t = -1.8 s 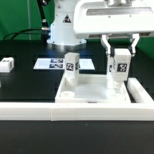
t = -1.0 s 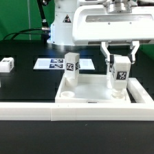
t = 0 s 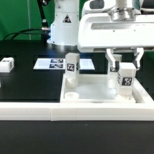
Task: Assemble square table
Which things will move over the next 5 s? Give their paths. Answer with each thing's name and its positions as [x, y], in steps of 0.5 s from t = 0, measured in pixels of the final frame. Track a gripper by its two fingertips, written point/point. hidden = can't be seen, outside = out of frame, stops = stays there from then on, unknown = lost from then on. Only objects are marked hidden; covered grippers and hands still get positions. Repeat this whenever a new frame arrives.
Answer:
white table leg: [126, 81] [126, 81] [126, 81] [126, 81] [126, 81] [126, 81] [126, 81] [121, 80] [120, 79] [131, 83] [134, 84]
white square tabletop: [97, 91] [97, 91] [97, 91] [97, 91] [97, 91] [97, 91] [97, 91] [97, 91] [94, 90] [103, 92] [104, 92]
gripper: [119, 69]/[132, 69] [113, 71]/[138, 70] [110, 71]/[140, 70] [110, 71]/[140, 70] [111, 67]/[143, 66] [111, 68]/[144, 65] [105, 74]/[136, 73] [111, 75]/[129, 74] [113, 74]/[127, 75] [127, 76]/[137, 80] [126, 77]/[135, 81]

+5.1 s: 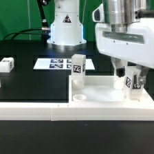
gripper: [123, 77]/[138, 82] [122, 77]/[152, 80] [120, 79]/[151, 79] [127, 79]/[141, 80] [123, 79]/[132, 82] [124, 78]/[128, 82] [121, 75]/[147, 79] [120, 77]/[151, 76] [129, 79]/[148, 79] [128, 79]/[142, 81] [132, 77]/[137, 82]

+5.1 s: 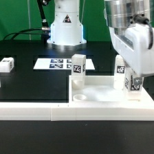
gripper: [133, 77]/[136, 82] [129, 77]/[141, 85] [121, 79]/[145, 85] [118, 80]/[149, 81] [126, 80]/[139, 81] [129, 78]/[137, 83] [131, 78]/[131, 84] [135, 75]/[139, 85] [130, 75]/[147, 84] [117, 80]/[148, 83] [126, 80]/[138, 83]

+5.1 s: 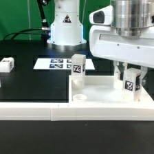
white table leg: [132, 85] [132, 85] [129, 85] [123, 84] [121, 84] stops
white square tabletop: [104, 92] [104, 91] [101, 88] [97, 87] [96, 90] stops
gripper: [126, 80]/[138, 83] [130, 80]/[135, 84] [129, 79]/[127, 84] [125, 79]/[121, 84] [128, 77]/[118, 87] [128, 77]/[118, 87] [112, 56]/[108, 62] [96, 58]/[103, 62] [42, 56]/[56, 55] [38, 56]/[59, 55] outside/[17, 61]

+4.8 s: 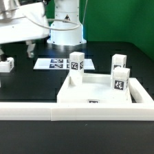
white table leg: [6, 65] [6, 65] [6, 65] [9, 64] [10, 64] [10, 64] [10, 64] [10, 64] [12, 64] [15, 64] [18, 64]
gripper: [8, 60]/[30, 58] outside/[16, 62] outside/[16, 65] [2, 65]/[21, 64] [0, 62]/[19, 61] [2, 62]/[21, 62] outside/[16, 58] [4, 58]/[11, 58] [7, 58]/[7, 58] [6, 58]/[9, 58] outside/[16, 59]

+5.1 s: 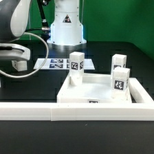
white table leg: [19, 64] [19, 64] [19, 64] [19, 64] [19, 64] [19, 64] [18, 63] [17, 63] [16, 63] [15, 57] [12, 40]
gripper: outside/[16, 59] outside/[17, 59] outside/[17, 59] [4, 42]/[23, 42] [6, 55]/[25, 55] [7, 61]/[26, 61] [5, 62]/[24, 62] [9, 62]/[20, 62] [10, 62]/[18, 62] [10, 61]/[18, 61] [6, 30]/[15, 29]

